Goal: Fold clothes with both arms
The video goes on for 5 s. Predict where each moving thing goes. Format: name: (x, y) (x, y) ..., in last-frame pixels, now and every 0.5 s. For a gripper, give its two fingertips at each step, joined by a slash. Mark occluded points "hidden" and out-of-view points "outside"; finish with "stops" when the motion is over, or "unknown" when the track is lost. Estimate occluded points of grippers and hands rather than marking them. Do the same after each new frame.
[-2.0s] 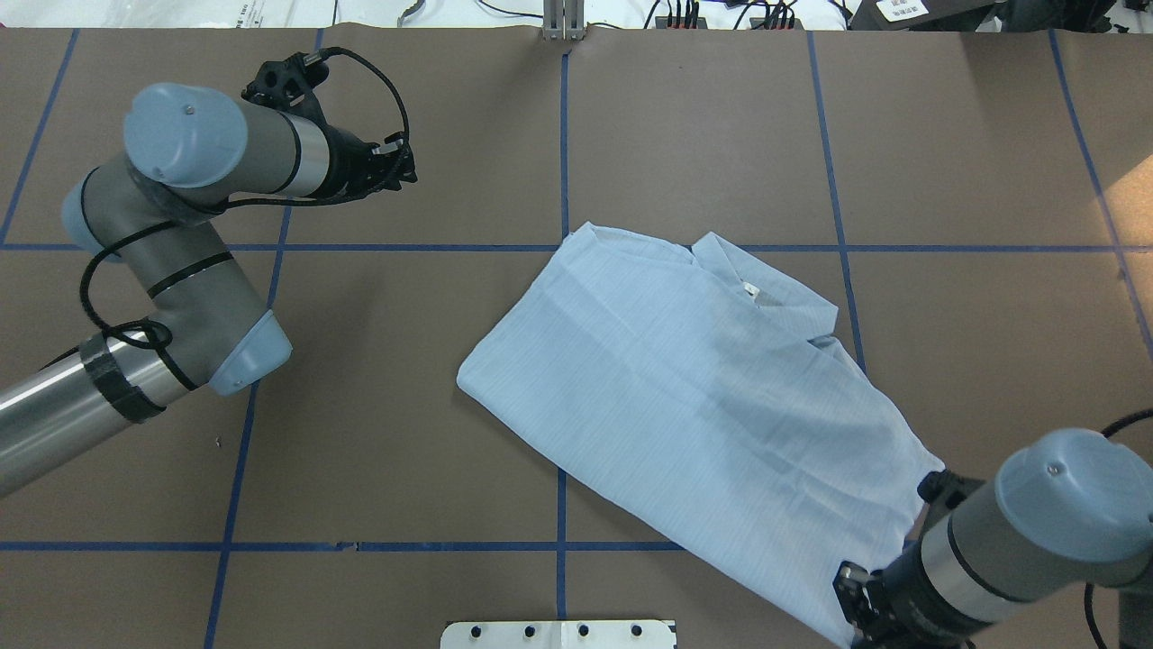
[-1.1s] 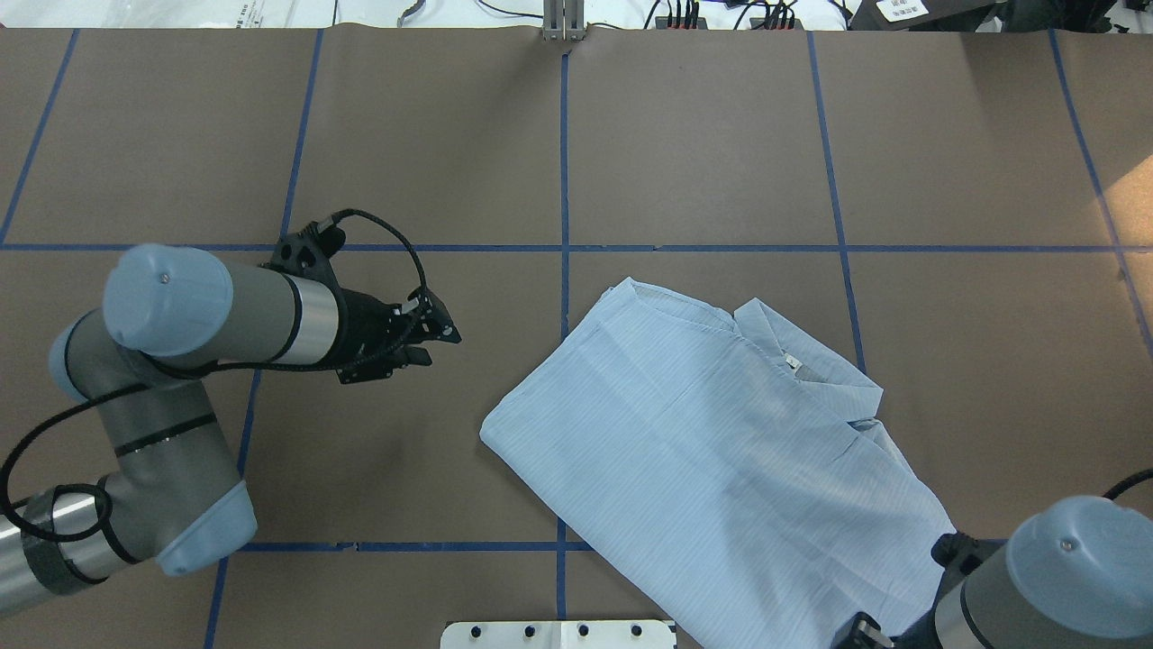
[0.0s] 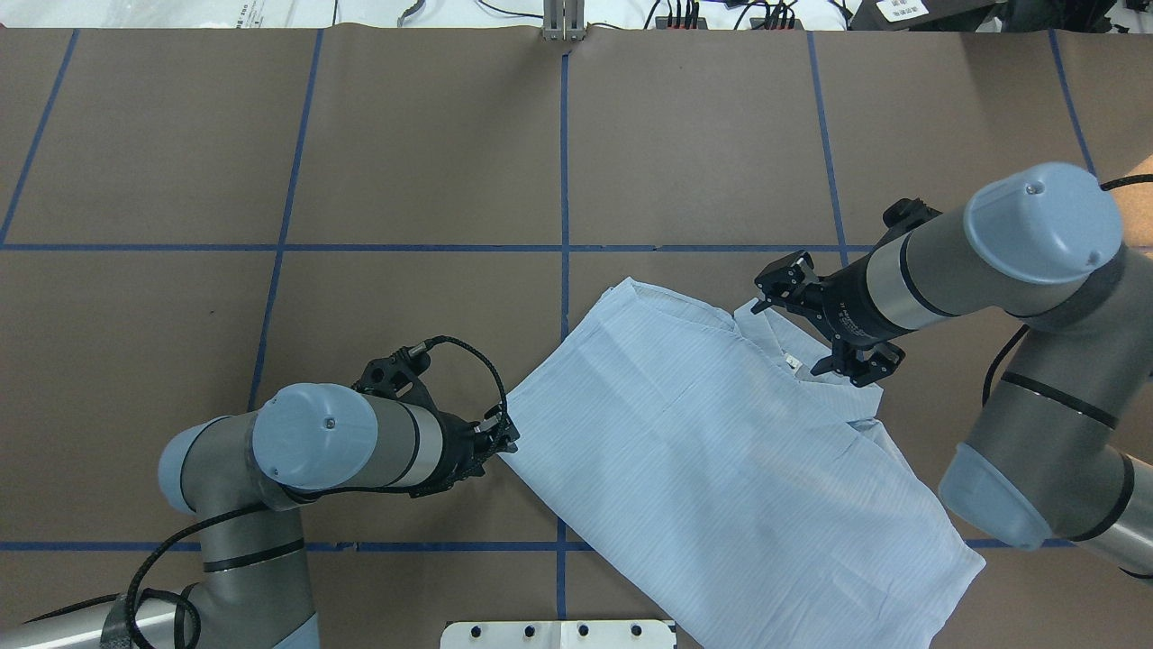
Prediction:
light blue shirt: (731, 476) (731, 476) (706, 447) (659, 393) (623, 351) stops
robot's left gripper: (482, 466)/(513, 445) (496, 449)/(519, 433) (490, 371)/(491, 371) (493, 212)/(493, 212) (510, 145)/(511, 144) (493, 130)/(516, 117) (442, 158)/(473, 141) (426, 164)/(458, 146) (424, 168)/(456, 150) (423, 170)/(455, 152) (417, 174)/(448, 156)
robot's right gripper: (757, 311)/(812, 366) (759, 302)/(813, 355) (760, 299)/(814, 353) (762, 298)/(815, 352) (762, 294)/(815, 348) (752, 300)/(805, 353) (702, 351)/(754, 404) (671, 438)/(715, 497) (666, 486)/(708, 548) (671, 482)/(710, 543) (674, 477)/(709, 533)

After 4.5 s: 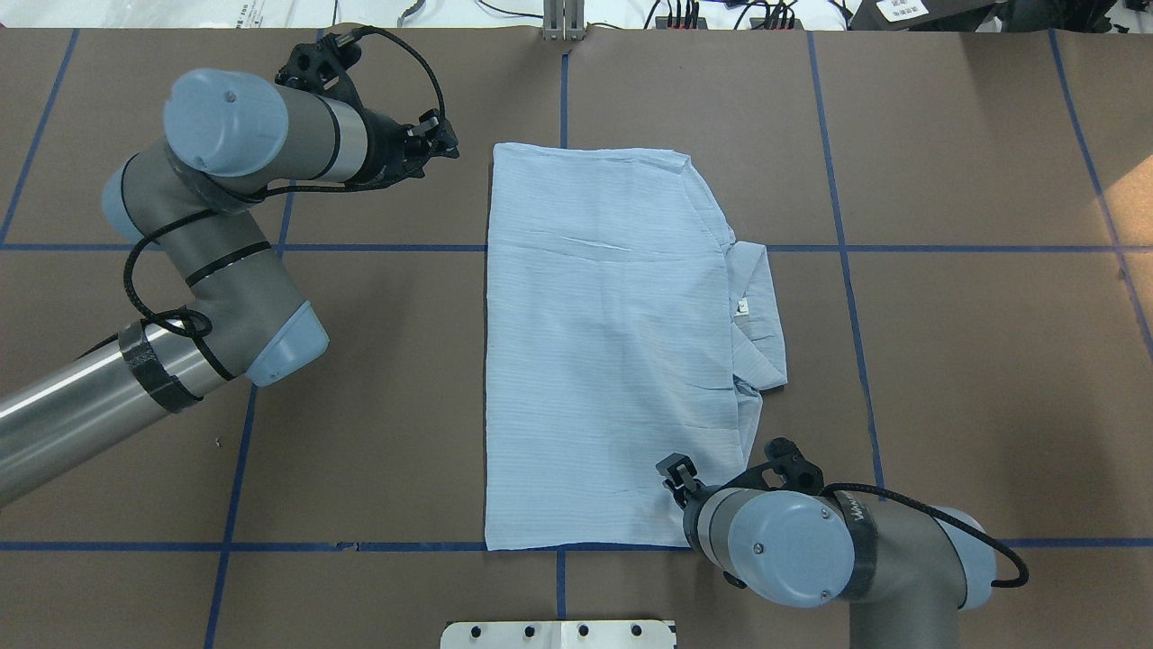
light blue shirt: (622, 350) (622, 350) (622, 350) (622, 350) (622, 349) (622, 348) (622, 346) (622, 346) (622, 345) (623, 348) (620, 319)
robot's left gripper: (423, 170)/(455, 152) (417, 174)/(448, 156) (416, 174)/(447, 156) (418, 179)/(450, 160) (426, 287)/(456, 265) (473, 466)/(503, 441) (482, 546)/(512, 521) (493, 538)/(504, 530) (508, 526)/(508, 526) (519, 496)/(519, 495) (515, 353)/(515, 353)
robot's right gripper: (671, 482)/(710, 543) (674, 477)/(709, 533) (675, 486)/(698, 523) (687, 504)/(687, 505) (692, 504)/(692, 504) (695, 504)/(695, 505) (695, 504)/(695, 505) (694, 503)/(695, 504) (696, 505)/(697, 506) (717, 494)/(717, 495) (691, 363)/(691, 363)

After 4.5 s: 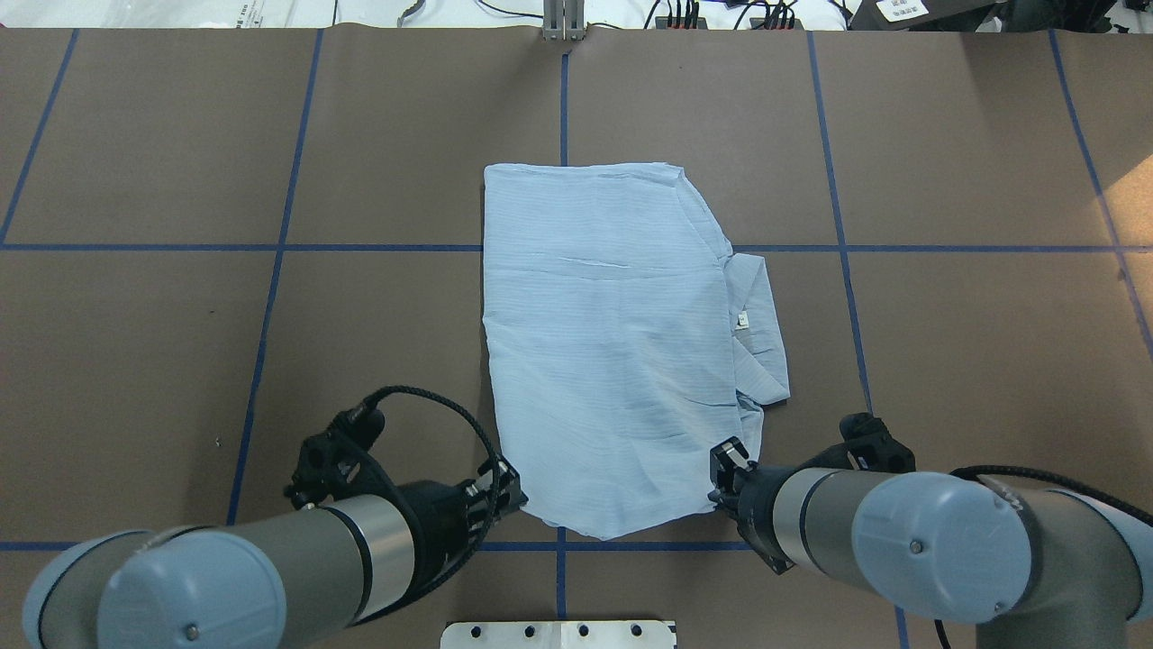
light blue shirt: (623, 348) (620, 319) (617, 290) (614, 265) (614, 255) stops
robot's left gripper: (519, 496)/(519, 495) (515, 353)/(515, 353) (512, 244)/(513, 243) (498, 167)/(498, 167) (478, 148)/(480, 146) (446, 154)/(491, 118) (407, 171)/(458, 142) (267, 185)/(324, 178) (16, 196)/(74, 213) outside outside
robot's right gripper: (717, 494)/(717, 495) (691, 363)/(691, 363) (679, 254)/(680, 255) (667, 188)/(668, 188) (661, 163)/(668, 169) (663, 116)/(704, 143) (725, 107)/(781, 134) (883, 116)/(944, 128) (1041, 133)/(1104, 136) outside outside

